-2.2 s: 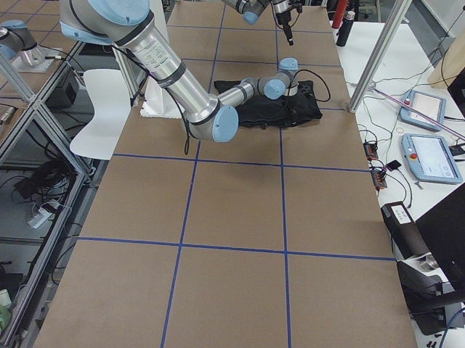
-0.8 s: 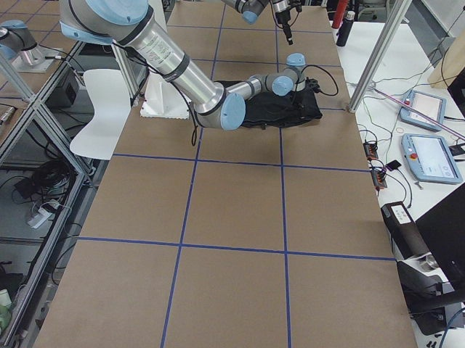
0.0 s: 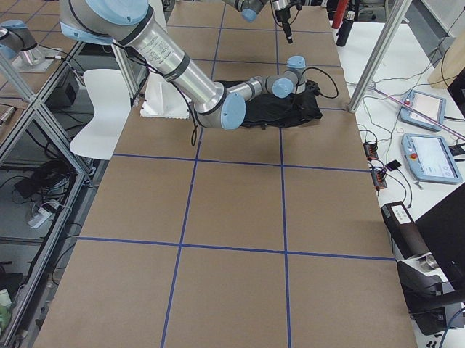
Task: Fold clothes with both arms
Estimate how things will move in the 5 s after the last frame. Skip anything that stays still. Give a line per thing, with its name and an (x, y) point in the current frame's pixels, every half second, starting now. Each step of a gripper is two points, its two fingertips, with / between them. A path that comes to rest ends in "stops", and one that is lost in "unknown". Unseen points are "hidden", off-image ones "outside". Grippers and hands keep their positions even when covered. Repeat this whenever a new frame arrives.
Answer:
robot's left gripper: (288, 38)/(290, 41) (290, 36)/(291, 40) (290, 35)/(291, 38) (278, 33)/(279, 35) (258, 33)/(260, 33) (238, 51)/(242, 50) (225, 70)/(229, 70) (222, 79)/(226, 80) (218, 80)/(222, 82) (216, 82)/(219, 84) (216, 83)/(219, 85)
robot's right gripper: (296, 115)/(302, 125) (301, 124)/(307, 135) (304, 120)/(310, 132) (296, 102)/(300, 116) (273, 93)/(274, 108) (250, 89)/(249, 105) (240, 88)/(239, 104) stops

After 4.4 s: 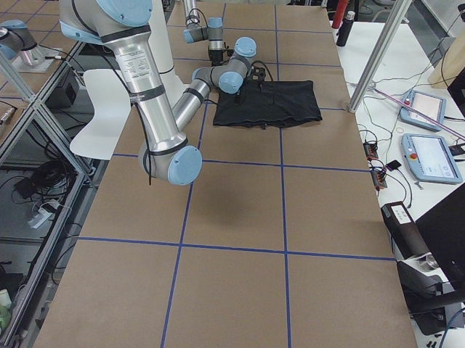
robot's right gripper: (238, 86)/(236, 102) (238, 86)/(236, 102) (238, 86)/(236, 102) (238, 89)/(235, 105) (231, 96)/(228, 110) (224, 102)/(221, 115) (224, 106)/(221, 119) (224, 110)/(221, 122) stops

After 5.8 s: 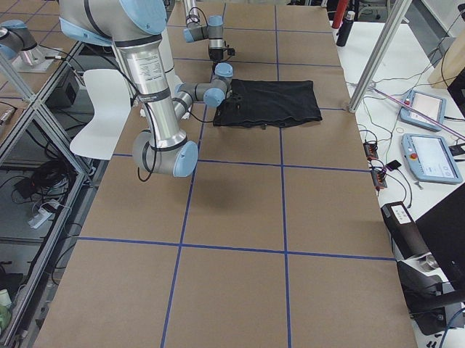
black T-shirt: (267, 104) (267, 104) (267, 103) (267, 103) (265, 103) (259, 104) (253, 104) (251, 104) (251, 104) (258, 104) (265, 104)
robot's left gripper: (218, 84)/(218, 84) (218, 84)/(218, 84) (218, 84)/(218, 84) (218, 83)/(218, 84) (218, 83)/(218, 83) (217, 80)/(217, 80) (206, 81)/(206, 81) (194, 79)/(194, 79) (203, 72)/(203, 72) (230, 64)/(230, 64) (254, 66)/(255, 66)
robot's right gripper: (221, 114)/(218, 125) (221, 115)/(219, 125) (221, 115)/(219, 123) (222, 116)/(222, 118) (223, 115)/(223, 115) (217, 111)/(217, 111) (207, 106)/(207, 106) (199, 105)/(199, 105) (207, 103)/(206, 103) (239, 99)/(239, 99) (262, 97)/(262, 97)

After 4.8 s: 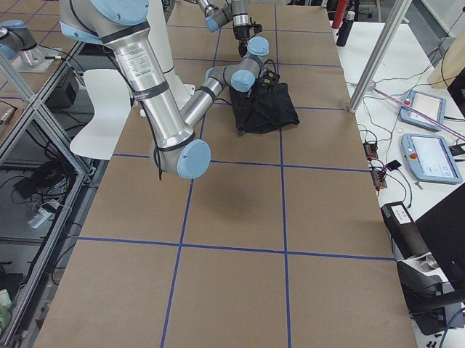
black T-shirt: (262, 104) (267, 104) (270, 105) (272, 106) stops
robot's left gripper: (244, 65)/(244, 65) (262, 66)/(263, 66) (267, 71)/(268, 71) (270, 73)/(270, 73) (273, 70)/(277, 71) (276, 65)/(282, 65) (277, 53)/(282, 55) (290, 30)/(291, 35) (300, 4)/(299, 11) outside outside
robot's right gripper: (252, 98)/(252, 98) (272, 99)/(272, 100) (285, 103)/(285, 104) (290, 106)/(290, 106) (293, 98)/(290, 106) (293, 90)/(288, 105) (289, 94)/(287, 108) (297, 104)/(299, 118) (304, 128)/(309, 146) (302, 163)/(308, 183) (294, 191)/(297, 212)

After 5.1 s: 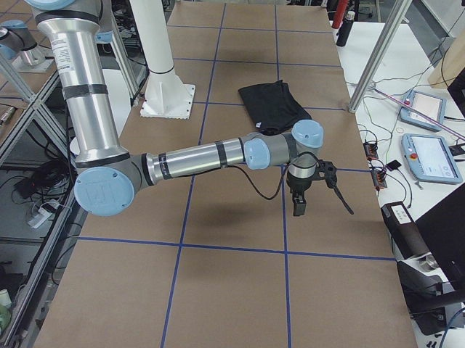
robot's left gripper: outside outside outside/(265, 2) stops
robot's right gripper: (293, 193)/(296, 214) (278, 204)/(278, 227) (265, 208)/(262, 231) (254, 215)/(252, 239) (247, 219)/(245, 244) (244, 223)/(242, 249) stops

